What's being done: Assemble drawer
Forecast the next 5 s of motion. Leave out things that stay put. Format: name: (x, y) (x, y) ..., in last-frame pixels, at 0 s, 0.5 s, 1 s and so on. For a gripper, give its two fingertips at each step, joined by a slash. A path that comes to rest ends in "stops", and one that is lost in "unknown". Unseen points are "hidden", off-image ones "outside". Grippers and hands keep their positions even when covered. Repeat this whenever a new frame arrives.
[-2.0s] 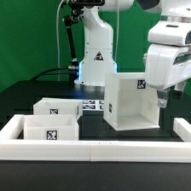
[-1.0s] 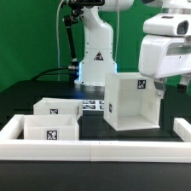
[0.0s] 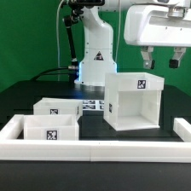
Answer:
white drawer housing: (133, 101) (133, 101) (133, 101) (133, 101) (131, 102) (132, 103) (133, 104) (132, 109) (130, 109) (138, 113) (139, 114)
gripper: (152, 67)/(172, 66) (151, 65)/(172, 64) (142, 71)/(162, 70) (141, 80)/(160, 79) (149, 80)/(153, 79) (150, 80)/(151, 79) (152, 81)/(154, 81) (155, 85)/(156, 85) (152, 86)/(153, 86) (162, 88)/(164, 88) (163, 89)/(165, 89)

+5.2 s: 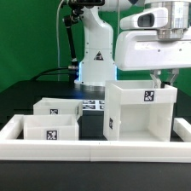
white drawer housing: (139, 114) (141, 113) (143, 111) (145, 110) (149, 110) (152, 109) (159, 109) (163, 112) (168, 114) (169, 115) (168, 116)
gripper: (164, 90)/(166, 89) (168, 90)/(169, 90) (171, 90)/(173, 90) (173, 91)/(174, 91) (172, 91)/(174, 91) (169, 90)/(170, 91) (169, 90)/(170, 91) (172, 92)/(172, 93) (180, 94)/(181, 95) (182, 93)/(183, 94) (179, 93)/(188, 95)

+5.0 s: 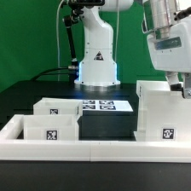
gripper: (179, 93)/(188, 95) (173, 87)/outside (169, 78)/outside (146, 77)/(182, 74) (135, 78)/(170, 72) (96, 84)/(127, 78) (89, 89)/(120, 84) (75, 98)/(104, 95) (68, 106)/(97, 103) (64, 115)/(92, 111) (61, 130)/(89, 127)

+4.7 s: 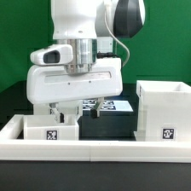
white drawer tray with knob: (51, 131) (51, 131) (51, 131) (54, 130) (59, 128) (64, 124) (69, 125) (82, 126) (96, 128) (101, 129) (110, 130)
gripper: (63, 121)/(92, 117) (61, 132)/(89, 129) (66, 132)/(85, 129) (74, 131)/(76, 131) (76, 127)/(78, 126) (76, 120)/(77, 120) (74, 121)/(75, 120) (76, 121)/(76, 120) (86, 123)/(86, 122) (96, 124)/(96, 123) (104, 126)/(104, 126)

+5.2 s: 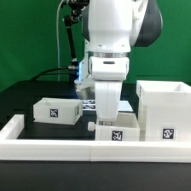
white drawer tray with knob: (116, 130) (119, 130) (126, 130) (131, 131) (132, 131) (132, 131) (132, 131) (132, 131) (132, 131) (134, 131) (136, 132)
gripper: (107, 126)/(107, 125) (109, 127)/(109, 126) (115, 127)/(115, 126) (122, 127)/(121, 126) (121, 127)/(121, 126) (122, 129)/(120, 121) (120, 113)/(119, 105) (106, 123)/(103, 113) (92, 126)/(90, 116) (97, 133)/(92, 121) (111, 136)/(107, 124)

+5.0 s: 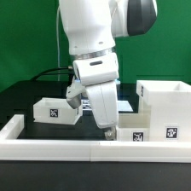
white drawer tray with knob: (136, 132) (141, 131) (148, 131) (152, 131) (156, 131) (159, 130) stops
gripper: (111, 136)/(107, 124) (113, 138)/(109, 125) (125, 137)/(119, 125) (127, 137)/(121, 126) (135, 135)/(127, 123) (106, 135)/(100, 123) (85, 118)/(82, 110) (70, 109)/(71, 101) (66, 110)/(76, 101) (57, 101)/(79, 96) (56, 100)/(81, 96)

